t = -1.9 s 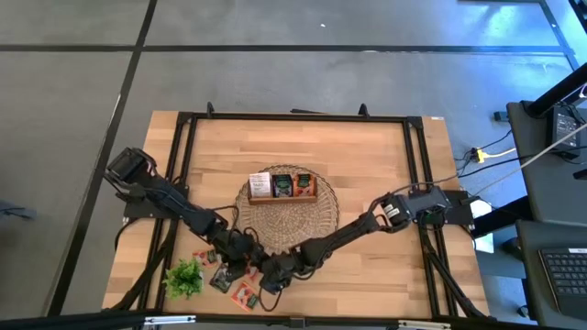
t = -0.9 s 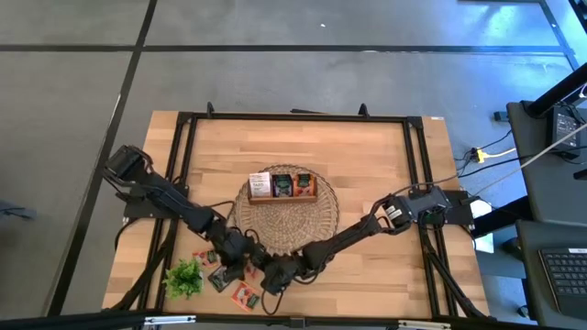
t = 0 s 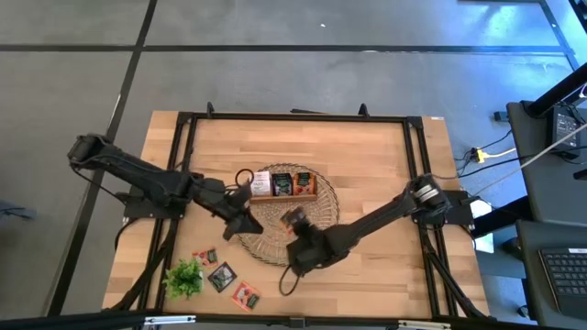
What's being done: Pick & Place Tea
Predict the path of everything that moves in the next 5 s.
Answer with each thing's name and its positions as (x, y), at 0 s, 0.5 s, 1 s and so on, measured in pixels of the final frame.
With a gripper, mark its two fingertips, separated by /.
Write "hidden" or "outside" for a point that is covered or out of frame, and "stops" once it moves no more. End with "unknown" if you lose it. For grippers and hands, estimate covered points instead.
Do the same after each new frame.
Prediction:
red-orange tea packet: (291, 221) (316, 204) (309, 217) (302, 220) (301, 223) (300, 215) (298, 217) (297, 215) (302, 201) (305, 189) (305, 185)
robot's left gripper: (263, 230)/(262, 233) (276, 222)/(276, 225) (294, 212)/(293, 214) (295, 213)/(293, 214) (296, 209)/(295, 213) (295, 215)/(293, 219) (294, 215)/(293, 217) (293, 216)/(293, 216) (299, 212)/(299, 212) (302, 182)/(302, 182) (304, 179)/(304, 179)
robot's right gripper: (293, 225)/(293, 224) (322, 208)/(322, 207) (317, 220)/(317, 219) (310, 223)/(310, 223) (309, 228)/(309, 227) (306, 219)/(306, 218) (305, 219)/(305, 219) (305, 222)/(304, 220) (327, 228)/(325, 218) (337, 233)/(335, 221) (339, 232)/(337, 220)

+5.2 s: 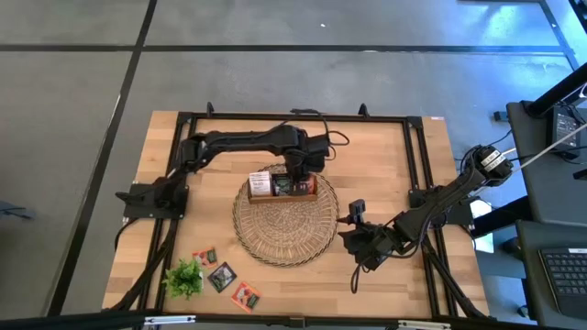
red-orange tea packet: (245, 296) (245, 296) (245, 296) (245, 296) (245, 296) (245, 296) (245, 296) (245, 297) (254, 293) (272, 283) (282, 272)
robot's left gripper: (302, 181)/(302, 181) (302, 183)/(302, 183) (302, 181)/(302, 185) (296, 179)/(297, 186) (293, 210)/(292, 218) (276, 250)/(276, 257) (256, 278)/(254, 282) (246, 295)/(246, 295) (243, 296)/(242, 296) (266, 282)/(266, 282) (275, 274)/(275, 274)
robot's right gripper: (338, 232)/(337, 220) (338, 232)/(337, 220) (338, 232)/(337, 220) (338, 232)/(337, 220) (337, 233)/(336, 221) (332, 226)/(332, 214) (322, 236)/(323, 223) (320, 259)/(319, 245) (311, 277)/(307, 263) (300, 272)/(296, 260) (299, 275)/(296, 261)

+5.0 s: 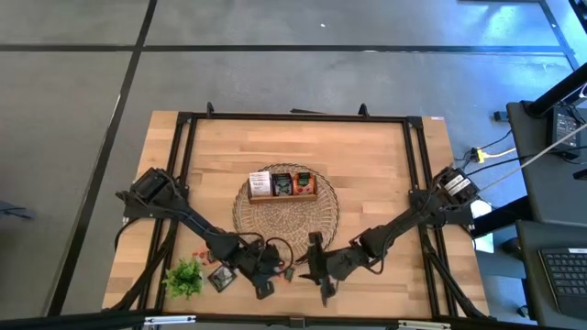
red-orange tea packet: (282, 272) (294, 277) (296, 276) (296, 275) (296, 274) (296, 273) (296, 273) (298, 274) (303, 276) hidden (304, 186)
robot's left gripper: (275, 274)/(275, 274) (286, 282)/(286, 282) (290, 279)/(290, 279) (290, 279)/(290, 279) (290, 282)/(290, 282) (290, 282)/(290, 282) (290, 282)/(290, 282) (289, 284)/(289, 284) (287, 297)/(287, 297) (272, 286)/(272, 286) (253, 270)/(253, 270)
robot's right gripper: (299, 275)/(296, 261) (308, 275)/(313, 266) (306, 283)/(312, 277) (303, 277)/(310, 271) (302, 274)/(309, 268) (301, 271)/(307, 267) (303, 269)/(305, 268) (305, 272)/(305, 272) (313, 271)/(313, 271) (320, 203)/(320, 203) (312, 181)/(312, 181)

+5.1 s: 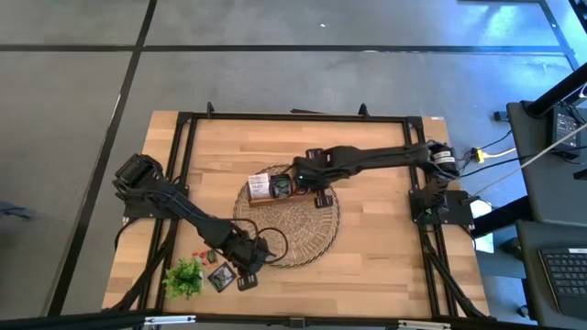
robot's left gripper: (253, 269)/(253, 270) (256, 266)/(256, 266) (255, 261)/(255, 262) (256, 258)/(256, 259) (256, 258)/(256, 259) (256, 259)/(256, 260) (257, 258)/(257, 260) (258, 258)/(258, 259) (257, 250)/(257, 252) (234, 238)/(232, 240) (233, 237)/(232, 239)
robot's right gripper: (312, 182)/(312, 182) (310, 180)/(310, 180) (311, 179)/(311, 179) (312, 182)/(311, 179) (308, 185)/(308, 177) (314, 181)/(315, 176) stops

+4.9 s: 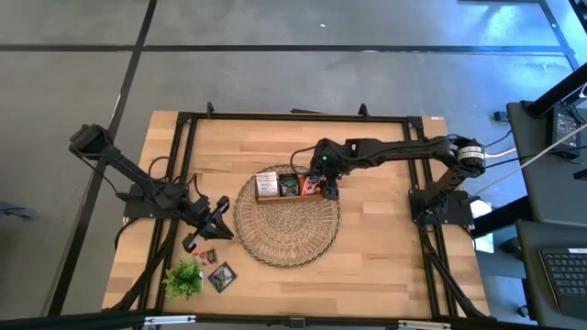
robot's right gripper: (316, 186)/(316, 175) (317, 185)/(317, 180) (318, 179)/(318, 178) (320, 181)/(320, 181) (317, 184)/(317, 184) (315, 178)/(315, 178) (317, 182)/(317, 182) (314, 186)/(314, 186) stops

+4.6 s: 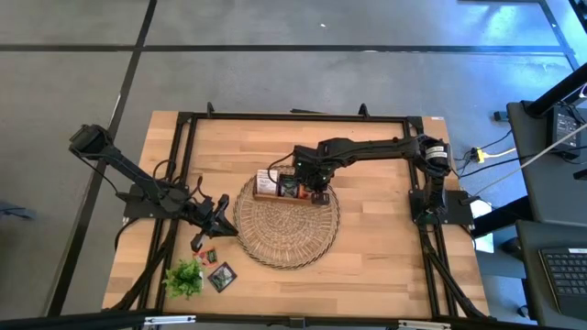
robot's left gripper: (238, 234)/(237, 236) (239, 234)/(238, 236) (239, 234)/(238, 236) (239, 234)/(238, 236) (238, 236)/(237, 238) (238, 236)/(237, 238) (238, 236)/(237, 238) (238, 236)/(237, 238) (238, 236)/(237, 238) (239, 252)/(239, 254) (228, 284)/(228, 286)
robot's right gripper: (312, 189)/(312, 188) (312, 191)/(312, 185) (309, 182)/(309, 174) (309, 188)/(309, 180) (309, 204)/(309, 195) (311, 193)/(311, 185) (311, 193)/(311, 184) (309, 192)/(309, 184) (301, 218)/(301, 209) (299, 223)/(298, 213) (300, 223)/(299, 213)

